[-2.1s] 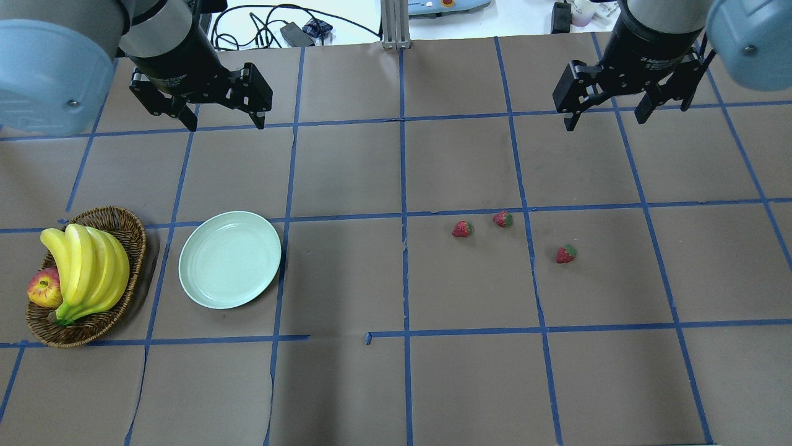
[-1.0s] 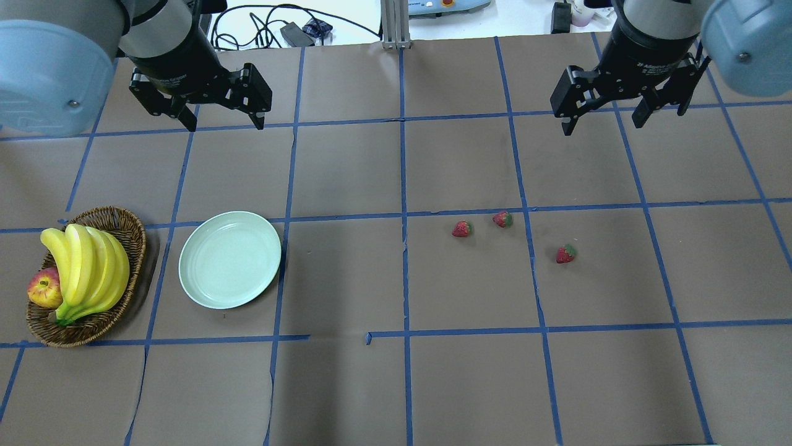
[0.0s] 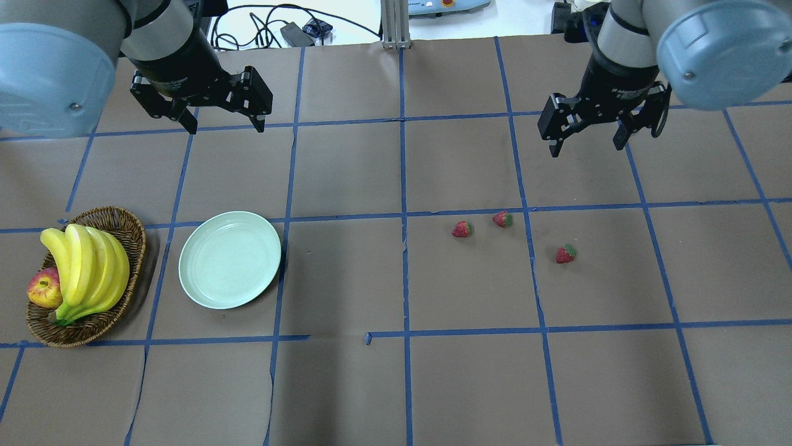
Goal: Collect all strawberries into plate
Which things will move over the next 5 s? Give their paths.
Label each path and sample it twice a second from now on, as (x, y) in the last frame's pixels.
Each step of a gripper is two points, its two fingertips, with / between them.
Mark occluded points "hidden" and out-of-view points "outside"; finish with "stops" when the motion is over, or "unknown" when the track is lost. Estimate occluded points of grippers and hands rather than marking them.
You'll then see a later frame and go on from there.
red strawberry: (566, 254) (566, 254) (566, 254) (566, 254) hidden hidden hidden hidden hidden (389, 251) (389, 251)
robot's left gripper: (197, 129)/(259, 127) (199, 135)/(261, 133) (200, 136)/(262, 133) (202, 137)/(264, 134) (202, 137)/(264, 134) (202, 136)/(264, 134) (203, 136)/(264, 134) (204, 137)/(266, 135) (204, 139)/(266, 137) stops
robot's right gripper: (556, 153)/(616, 147) (546, 213)/(598, 207) (542, 246)/(588, 238) (551, 259)/(590, 251) (561, 261)/(579, 257) (531, 210)/(546, 209) (423, 226)/(436, 227) (384, 263)/(390, 263) (390, 254)/(416, 254) (442, 234)/(488, 231) (446, 232)/(488, 228)

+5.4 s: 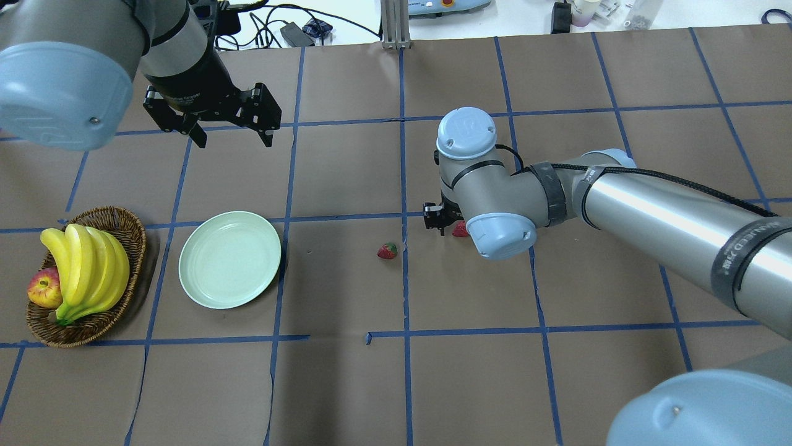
red strawberry: (462, 229) (433, 220) (403, 214) (358, 241) (354, 260) (351, 254) stops
red strawberry: hidden hidden hidden (502, 219) hidden (502, 219) (502, 219) (502, 219) (502, 219) (501, 219) (458, 199)
robot's right gripper: (445, 231)/(481, 228) (451, 226)/(468, 226) (397, 211)/(414, 215) (350, 241)/(367, 244) (338, 247)/(377, 253) (375, 217)/(421, 219) (468, 213)/(512, 209) (486, 223)/(522, 219) (487, 224)/(519, 220) (492, 214)/(509, 213) (459, 195)/(473, 196)

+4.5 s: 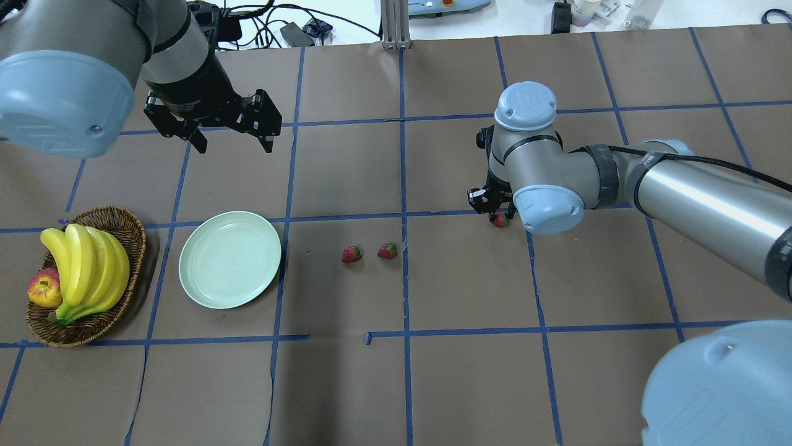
red strawberry: (501, 219) (455, 198) (363, 228) (330, 250) (323, 256) stops
robot's left gripper: (207, 149)/(268, 148) (207, 149)/(268, 148) (207, 148)/(268, 146) (207, 147)/(268, 146) (207, 147)/(267, 146) (205, 145)/(266, 144) (206, 147)/(267, 146) (206, 148)/(267, 147) (207, 149)/(268, 148) (210, 150)/(270, 148) (258, 179)/(309, 178)
robot's right gripper: (492, 214)/(508, 212) (455, 194)/(469, 194) (352, 222)/(366, 225) (321, 249)/(335, 252) (308, 245)/(343, 252) (347, 201)/(392, 209) (448, 169)/(495, 172) (500, 160)/(549, 159) (523, 146)/(580, 143) (549, 143)/(613, 135) (555, 141)/(622, 133)

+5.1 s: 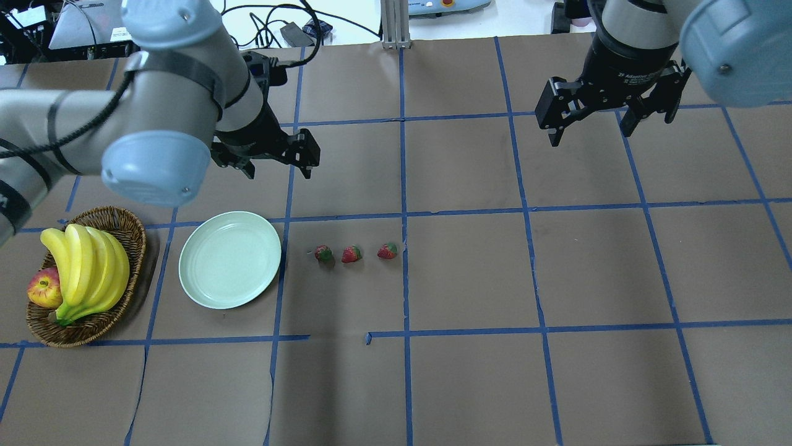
red strawberry: (351, 254) (351, 254) (351, 254) (351, 254) (351, 254) (351, 254) (351, 254) (349, 253) (344, 251) (340, 250) (291, 234)
red strawberry: (323, 254) (323, 254) (323, 254) (319, 254) (316, 254) (294, 256) (269, 259) (261, 253) hidden hidden (261, 250)
robot's left gripper: (264, 188)/(314, 187) (281, 222)/(327, 222) (289, 242)/(332, 242) (294, 254)/(332, 253) (305, 248)/(322, 247) (262, 243)/(280, 244) (239, 256)/(259, 257) (282, 229)/(328, 229) (325, 242)/(367, 239) (337, 249)/(355, 248) (290, 230)/(306, 230)

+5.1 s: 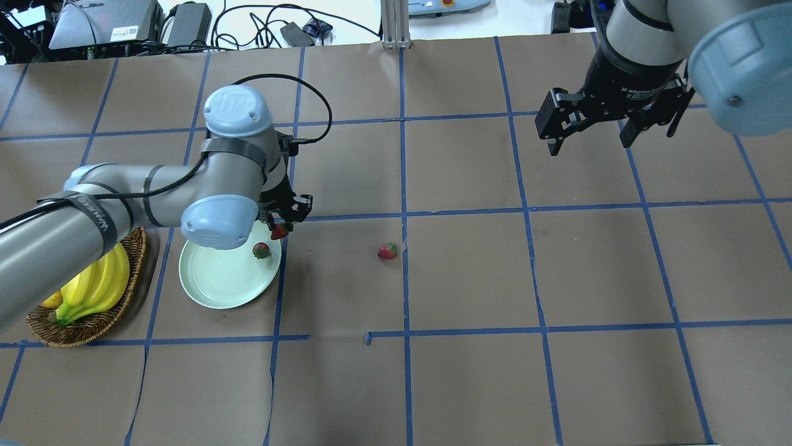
red strawberry: (389, 251) (389, 251) (389, 251) (389, 251) (376, 245) (363, 238) (310, 238) (218, 247) (205, 251) (204, 260) (204, 260)
red strawberry: (280, 230) (236, 251) stops
robot's left gripper: (277, 227)/(293, 227) (228, 242)/(245, 243) (247, 230)/(288, 232) (335, 230)/(380, 225) (360, 249)/(401, 245) (370, 246)/(388, 244) (299, 222)/(316, 221) (205, 243)/(223, 244) (205, 238)/(245, 240) (226, 184)/(279, 191) (197, 139)/(256, 141)

